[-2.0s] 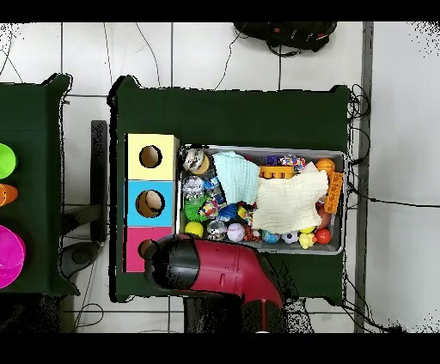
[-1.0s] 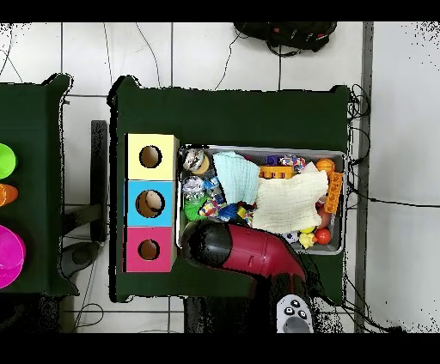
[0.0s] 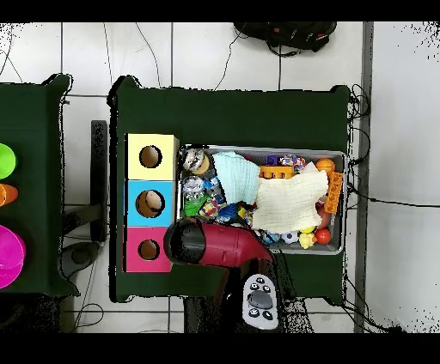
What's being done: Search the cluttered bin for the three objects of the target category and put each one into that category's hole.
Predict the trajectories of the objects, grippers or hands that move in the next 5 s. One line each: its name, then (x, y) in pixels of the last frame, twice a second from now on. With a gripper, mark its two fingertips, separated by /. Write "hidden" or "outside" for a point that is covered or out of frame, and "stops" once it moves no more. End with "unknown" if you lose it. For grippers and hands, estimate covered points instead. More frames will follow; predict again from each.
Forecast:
plastic-wrapped grey-blue toy: (194, 186) (194, 186) (193, 185) (192, 183) (191, 182) (189, 180) (187, 178) (186, 176) (186, 175) (188, 177) (188, 179)
multicoloured patterned cube: (212, 207) (214, 205) (212, 202) (206, 199) (203, 198) hidden hidden hidden hidden hidden hidden
gripper: (200, 224)/(213, 224) (207, 213)/(220, 215) (201, 211)/(214, 214) (188, 209)/(201, 212) (186, 205)/(199, 208) (190, 193)/(203, 198) (190, 190)/(202, 195) (192, 189)/(201, 193) (197, 189)/(197, 189) (195, 186)/(195, 186) (185, 198)/(185, 198)

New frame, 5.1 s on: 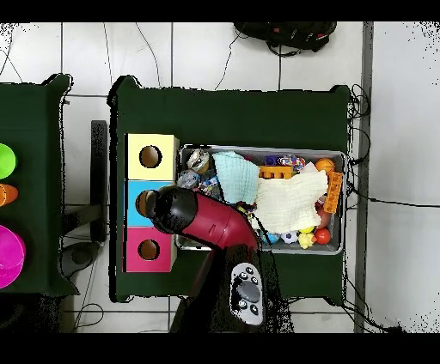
gripper: (181, 203)/(181, 203) (186, 203)/(186, 203) (205, 198)/(205, 198) (205, 190)/(205, 190) (198, 185)/(200, 186) (193, 180)/(205, 187) (193, 179)/(205, 186) (197, 171)/(209, 179) (196, 158)/(209, 165) (196, 152)/(209, 159) (200, 165)/(212, 173)

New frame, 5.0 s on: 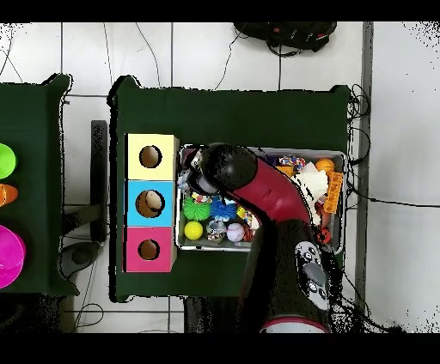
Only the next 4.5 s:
plastic-wrapped grey-blue toy: (188, 180) (188, 180) (188, 180) (188, 180) (188, 180) (188, 180) (188, 180) (189, 180) (196, 178) (199, 179)
multicoloured patterned cube: (203, 193) (203, 193) (203, 193) (203, 193) (203, 193) (203, 193) (203, 193) (204, 191) (209, 190) (212, 191)
gripper: (198, 162)/(210, 170) (211, 174)/(222, 183) (206, 186)/(217, 194) (192, 191)/(204, 199) (197, 195)/(208, 202) (201, 199)/(212, 206) (201, 199)/(212, 207) (189, 198)/(200, 205) (190, 191)/(201, 197) (200, 194)/(212, 198)

